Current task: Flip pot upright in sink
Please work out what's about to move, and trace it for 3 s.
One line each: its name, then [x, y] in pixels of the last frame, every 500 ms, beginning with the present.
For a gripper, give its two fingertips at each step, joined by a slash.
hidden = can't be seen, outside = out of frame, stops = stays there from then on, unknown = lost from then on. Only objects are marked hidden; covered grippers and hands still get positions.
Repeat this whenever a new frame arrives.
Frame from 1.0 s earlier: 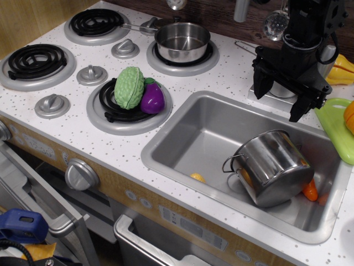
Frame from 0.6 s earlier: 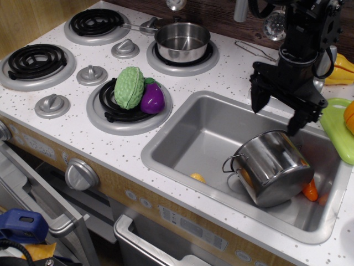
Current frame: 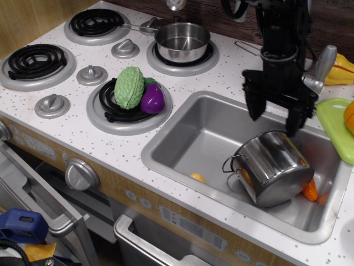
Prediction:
steel pot with wire handles: [272, 168] [272, 169] [268, 171] [284, 178] [283, 186] [269, 175] [254, 164]
black robot gripper: [254, 119]/[291, 135] [249, 130]/[285, 138] [266, 144]/[310, 151] [282, 161]/[320, 162] [304, 172]/[321, 177] [295, 169]/[307, 176] [285, 166]/[292, 175]

